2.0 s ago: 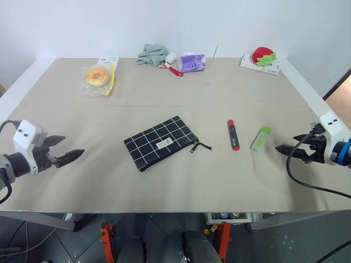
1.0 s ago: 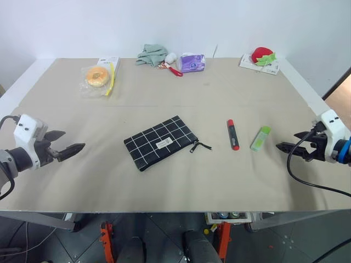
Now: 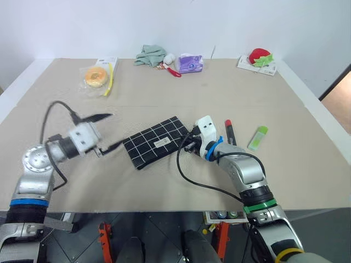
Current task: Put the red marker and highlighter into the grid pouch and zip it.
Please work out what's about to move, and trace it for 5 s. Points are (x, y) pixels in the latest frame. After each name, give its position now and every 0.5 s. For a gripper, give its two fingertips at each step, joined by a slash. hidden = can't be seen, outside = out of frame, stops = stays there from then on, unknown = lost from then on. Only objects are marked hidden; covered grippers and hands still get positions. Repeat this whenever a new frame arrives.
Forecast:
black grid zipper pouch: (159, 142) (159, 142) (161, 142) (160, 141) (159, 139) (160, 139) (160, 139) (160, 139) (163, 139) (166, 140) (168, 143)
left gripper: (113, 115)/(124, 141) (131, 167)/(133, 145) (145, 159)/(145, 138) (152, 153)/(153, 150) (154, 152)/(155, 148) (154, 152)/(155, 148) (155, 151)/(156, 148) (155, 151)/(156, 148) (158, 151)/(158, 148) (162, 151)/(162, 148) (163, 152)/(163, 149)
right gripper: (179, 138)/(181, 136) (177, 140)/(178, 138) (177, 140)/(179, 139) (178, 141)/(180, 140) (189, 139)/(192, 137) (191, 143)/(199, 138) (192, 142)/(195, 140) (182, 149)/(183, 147) (172, 156)/(173, 154) (172, 159)/(173, 156) (170, 164)/(171, 162)

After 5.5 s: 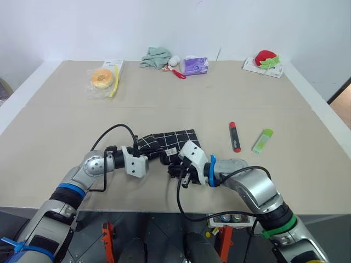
black grid zipper pouch: (169, 147) (169, 144) (170, 142) (172, 139) (174, 135) (176, 132) (178, 129) (178, 129) (185, 131) (195, 136) (198, 137)
red-capped black marker: (235, 137) (235, 137) (235, 137) (235, 137) (232, 130) (228, 123) (215, 113) (220, 136) (209, 133) hidden (216, 139)
left gripper: (163, 152)/(164, 149) (164, 152)/(165, 149) (166, 152)/(166, 149) (168, 151)/(168, 147) (168, 144)/(167, 141) (167, 138)/(165, 135) (166, 133)/(165, 130) (166, 133)/(165, 130) (173, 134)/(171, 131) (182, 136)/(181, 133) (183, 136)/(181, 133)
right gripper: (168, 170)/(168, 168) (176, 166)/(176, 163) (180, 163)/(182, 159) (180, 153)/(189, 144) (196, 144)/(204, 136) (213, 135)/(220, 128) (219, 124)/(225, 117) (229, 143)/(231, 135) (216, 139)/(218, 131) (207, 142)/(208, 133) (210, 147)/(209, 130)

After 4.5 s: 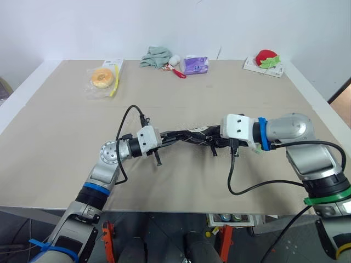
black grid zipper pouch: (195, 136) (198, 137) (201, 131) (200, 131) (198, 130) (197, 130) (196, 130) (194, 129) (196, 131) (196, 131) (197, 128)
red-capped black marker: hidden (216, 139) hidden hidden hidden (206, 129) hidden hidden hidden hidden hidden
green highlighter: (263, 141) (263, 141) (264, 141) (263, 141) (262, 141) (261, 141) (248, 131) (236, 121) (234, 129) (216, 130) (210, 124)
right gripper: (207, 142)/(208, 133) (210, 147)/(209, 130) (218, 146)/(220, 117) (230, 146)/(235, 127) (243, 147)/(250, 137) (254, 147)/(262, 145) (247, 138)/(254, 131) (241, 130)/(246, 118) (240, 136)/(242, 125) (209, 137)/(209, 124) (208, 135)/(211, 108)

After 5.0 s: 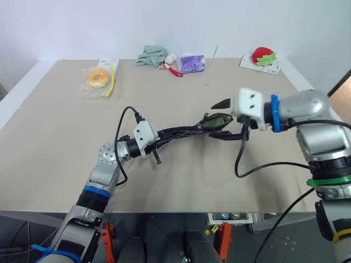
black grid zipper pouch: (197, 128) (197, 128) (197, 128) (197, 128) (197, 128) (197, 128) (198, 129) (200, 129) (202, 129) (199, 133) (189, 147)
left gripper: (180, 134)/(179, 130) (180, 134)/(179, 130) (180, 134)/(179, 130) (180, 134)/(179, 130) (180, 134)/(179, 130) (180, 134)/(179, 130) (180, 134)/(179, 131) (181, 134)/(180, 131) (182, 134)/(181, 131) (181, 139)/(180, 135) (176, 163)/(171, 137)
right gripper: (208, 135)/(211, 108) (200, 139)/(204, 113) (200, 133)/(202, 123) (203, 131)/(204, 125) (204, 139)/(207, 124) (204, 146)/(209, 124) (214, 140)/(216, 128) (229, 131)/(230, 124) (244, 123)/(245, 120) (239, 119)/(246, 109) (243, 125)/(259, 112)

